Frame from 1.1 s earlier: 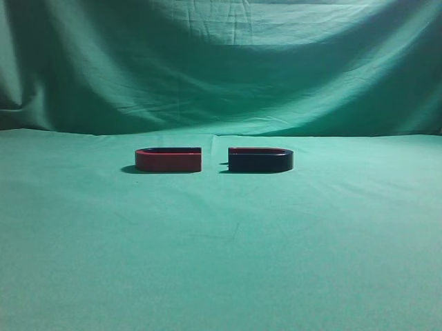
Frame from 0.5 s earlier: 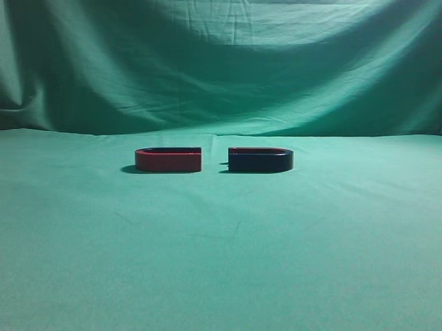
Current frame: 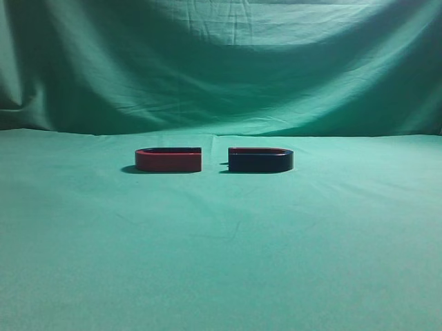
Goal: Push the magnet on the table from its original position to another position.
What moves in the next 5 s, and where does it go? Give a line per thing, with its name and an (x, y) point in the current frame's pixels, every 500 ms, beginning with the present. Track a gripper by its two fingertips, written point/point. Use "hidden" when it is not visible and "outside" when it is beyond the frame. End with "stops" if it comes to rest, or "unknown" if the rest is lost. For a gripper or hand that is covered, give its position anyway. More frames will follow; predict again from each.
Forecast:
dark blue and red horseshoe magnet: (260, 159) (260, 159) (260, 159) (260, 159) (260, 159) (260, 159) (260, 159) (260, 159) (245, 159) (235, 160) (235, 160)
robot's right gripper: outside outside outside outside (422, 43)/(422, 43) (346, 103)/(346, 103) (317, 145)/(317, 145) (309, 161)/(309, 161) (284, 155)/(284, 155) (274, 150)/(274, 150) outside

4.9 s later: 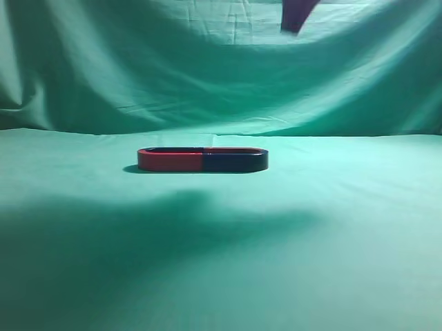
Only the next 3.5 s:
robot's right gripper: (286, 42)/(286, 42) outside outside stops

